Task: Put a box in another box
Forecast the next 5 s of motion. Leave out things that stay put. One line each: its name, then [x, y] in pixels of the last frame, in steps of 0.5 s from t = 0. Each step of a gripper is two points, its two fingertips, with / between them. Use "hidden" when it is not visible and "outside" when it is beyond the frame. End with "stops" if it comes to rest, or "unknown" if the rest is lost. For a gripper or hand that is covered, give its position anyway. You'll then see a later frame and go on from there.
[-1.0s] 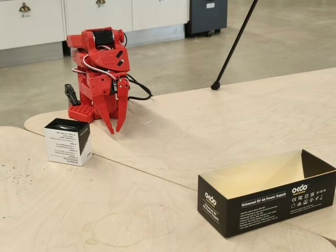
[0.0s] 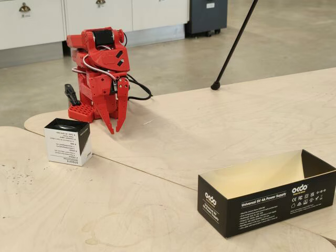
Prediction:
red robot gripper: [113, 133]/[117, 131] [113, 133]/[117, 131] [113, 133]/[117, 131] [113, 133]/[117, 131] [114, 134]/[119, 132] [112, 126]/[116, 124] [103, 102]/[102, 102] [92, 92]/[88, 92] [85, 113]/[75, 106] [77, 127]/[58, 133] [77, 135]/[65, 143]

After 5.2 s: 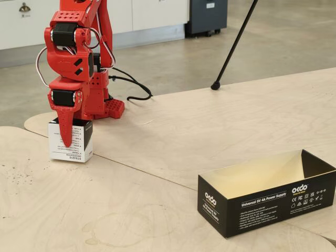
small black and white box: [71, 140] [120, 112] [216, 83] [258, 110] [260, 139] [256, 176] stops
red robot gripper: [77, 138]/[68, 146] [119, 108]/[123, 115] [202, 80]/[227, 79] [240, 110]/[271, 103] [241, 133]/[273, 122] [228, 146]/[261, 124] [190, 141]/[213, 127] [152, 137]/[165, 129] [120, 133]/[125, 131] [116, 135]/[120, 133] [114, 135]/[119, 133]

